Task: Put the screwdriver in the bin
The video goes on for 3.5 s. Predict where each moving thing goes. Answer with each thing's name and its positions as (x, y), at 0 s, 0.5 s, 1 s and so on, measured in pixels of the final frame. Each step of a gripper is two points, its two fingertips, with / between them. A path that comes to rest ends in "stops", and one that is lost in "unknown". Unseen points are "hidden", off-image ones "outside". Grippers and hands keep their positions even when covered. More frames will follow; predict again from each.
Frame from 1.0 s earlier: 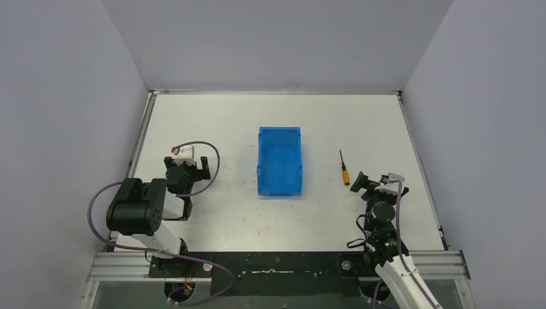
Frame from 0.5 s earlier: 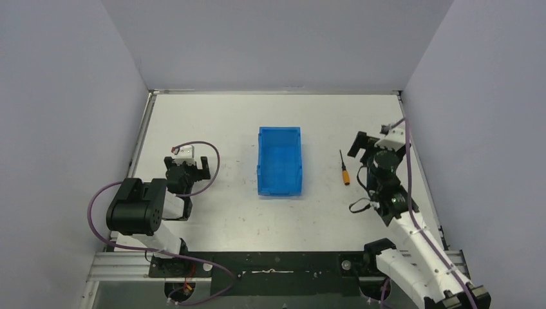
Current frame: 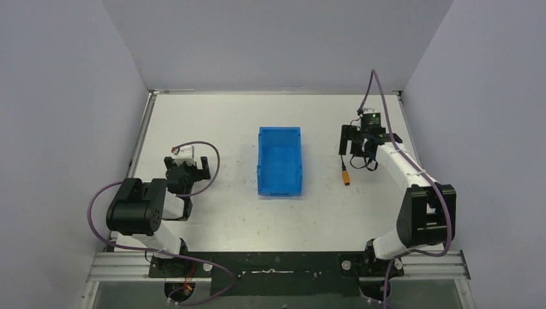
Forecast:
orange-handled screwdriver: (344, 168) (346, 167) (346, 155) (319, 148) (277, 162) (280, 169) (283, 170) (284, 169)
right gripper: (342, 154)/(375, 155) (344, 171)/(352, 171) (344, 159)/(351, 159) (317, 154)/(324, 153) (275, 168)/(282, 167) (273, 172)/(288, 168) (285, 158)/(317, 155) (330, 157)/(371, 162)

